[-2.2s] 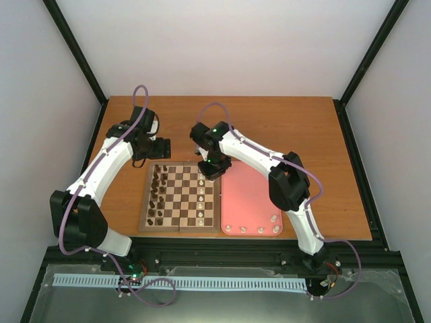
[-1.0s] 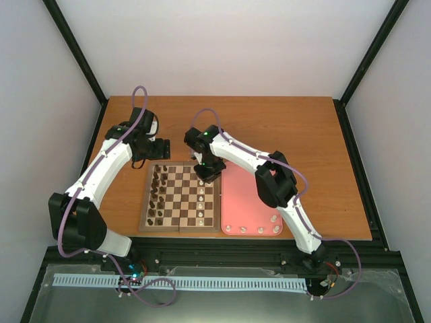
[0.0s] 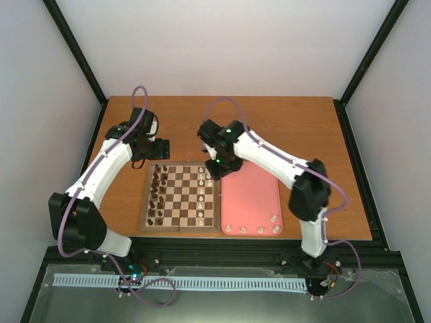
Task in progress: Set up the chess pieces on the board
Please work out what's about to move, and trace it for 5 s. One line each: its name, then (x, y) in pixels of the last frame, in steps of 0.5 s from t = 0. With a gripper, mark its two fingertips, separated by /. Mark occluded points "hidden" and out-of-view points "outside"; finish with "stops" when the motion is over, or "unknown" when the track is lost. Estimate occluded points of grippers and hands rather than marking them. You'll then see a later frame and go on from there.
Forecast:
tall white chess piece: (273, 218) (273, 218) (273, 218) (273, 218) (273, 214) hidden (210, 188) stops
robot's right gripper: (214, 179)/(225, 174) (258, 208)/(273, 205) (267, 218)/(279, 217) (269, 221)/(278, 220) (273, 215)/(275, 215) (226, 187)/(228, 187) (209, 189)/(211, 188) (208, 190)/(210, 189) (208, 191)/(211, 190) (206, 191)/(212, 188) (208, 188)/(220, 181)

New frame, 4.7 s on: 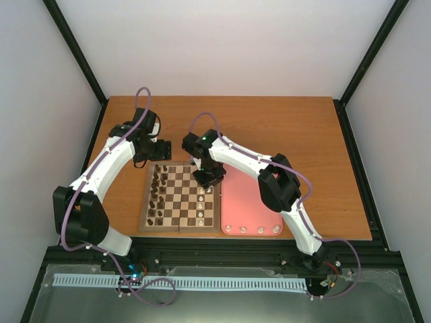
robot's right gripper: (205, 191)/(213, 187) (227, 197)/(241, 190) (255, 221)/(270, 217) (264, 219)/(280, 219) (269, 231)/(283, 231) (271, 228)/(284, 228) (272, 226)/(280, 227) (276, 228)/(279, 228) (269, 206)/(271, 206) (245, 190)/(247, 189) (216, 189)/(217, 188)

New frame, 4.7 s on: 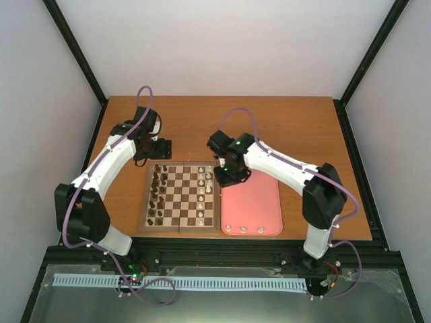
tall white chess piece: hidden hidden (211, 196) (226, 193) (241, 190) (242, 192) stops
robot's right gripper: (225, 185)/(227, 184) (208, 192)/(210, 192) (210, 196)/(212, 195) (216, 194)/(218, 193) (242, 191)/(244, 190) (238, 193)/(244, 191) (232, 186)/(245, 183) (226, 180)/(239, 176) (213, 187)/(225, 181) (206, 185)/(216, 179) (204, 189)/(212, 184)

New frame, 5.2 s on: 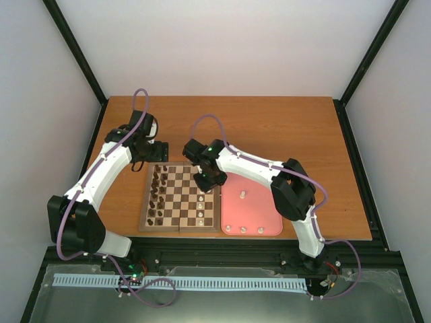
robot's right gripper: (204, 190)/(212, 186) (205, 189)/(210, 187) (207, 189)/(208, 188) (208, 193)/(210, 192) (209, 197)/(211, 196) (208, 196)/(209, 195) (206, 197)/(212, 194) (206, 183)/(217, 178) (236, 193)/(248, 188) (239, 195)/(249, 192) (243, 194)/(245, 193)

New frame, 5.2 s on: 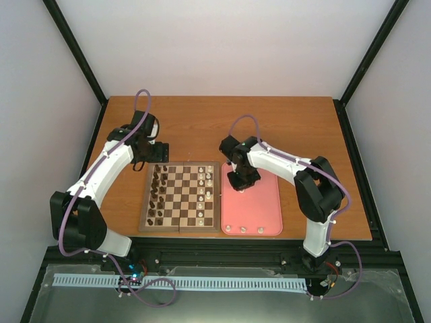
tall white chess piece: (241, 190) (222, 180) (215, 186) (213, 185) (212, 185) (215, 187) (222, 191) (230, 194) (234, 198) stops
robot's right gripper: (241, 189)/(243, 188) (222, 179)/(223, 178) (214, 185)/(216, 184) (213, 186)/(214, 185) (211, 183)/(212, 182) (213, 186)/(214, 185) (223, 190)/(224, 189) (229, 193)/(230, 192) (233, 198)/(235, 197) (229, 201)/(239, 195) (218, 195)/(230, 188)

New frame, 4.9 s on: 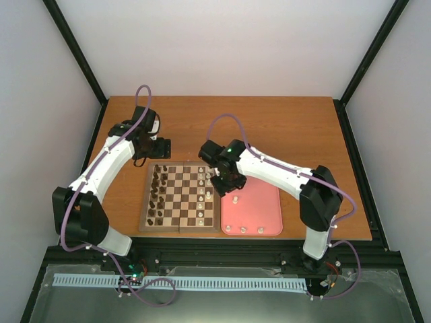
tall white chess piece: (208, 195) hidden (208, 195) (208, 195) (208, 195) (215, 214) (221, 233) (221, 230) (233, 207) hidden hidden
robot's right gripper: (221, 193)/(232, 187) (207, 197)/(216, 190) (205, 195)/(211, 190) (205, 196)/(210, 193) (208, 195)/(209, 194) (212, 190)/(213, 189) (225, 227)/(226, 227) (227, 231)/(227, 231) (231, 193)/(233, 193) (249, 198)/(251, 197) (249, 201)/(251, 201)

